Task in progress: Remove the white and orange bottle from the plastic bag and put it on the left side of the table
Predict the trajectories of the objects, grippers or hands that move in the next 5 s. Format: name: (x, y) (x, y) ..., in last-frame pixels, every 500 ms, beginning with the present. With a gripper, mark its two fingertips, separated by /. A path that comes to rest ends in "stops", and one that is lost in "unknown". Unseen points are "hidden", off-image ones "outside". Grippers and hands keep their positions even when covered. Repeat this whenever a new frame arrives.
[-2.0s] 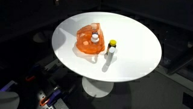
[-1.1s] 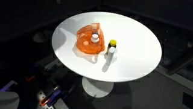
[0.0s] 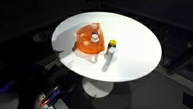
white and orange bottle: (95, 42) (95, 42) (95, 42) (95, 42) (95, 42) (95, 42) (95, 42) (95, 42) (95, 42) (96, 37) (99, 29)
gripper: (89, 3)/outside (97, 3)/outside (97, 4)/outside (106, 23)/(94, 18) (105, 36)/(93, 31) (104, 38)/(93, 34) (101, 39)/(90, 35) (101, 38)/(89, 35) (99, 40)/(91, 37) (99, 35)/(94, 34) (103, 25)/(97, 23)

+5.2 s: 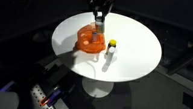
white and orange bottle: (100, 25) (90, 17) (82, 15) (79, 22) (80, 24) (79, 24) (78, 25) (76, 25) (76, 27) stops
gripper: (103, 21)/(97, 20) (94, 12)/(87, 11) (84, 10)/(78, 9) (82, 19)/(77, 18) (82, 20)/(77, 20) (81, 19)/(76, 19) (78, 18)/(73, 17) (79, 22)/(74, 21) (79, 24)/(73, 23) (80, 19)/(69, 17) (78, 14)/(68, 12)

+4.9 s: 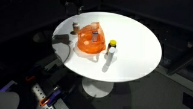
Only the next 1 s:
gripper: (79, 15)/(68, 13) (78, 11)/(68, 7) (78, 7)/(67, 2)

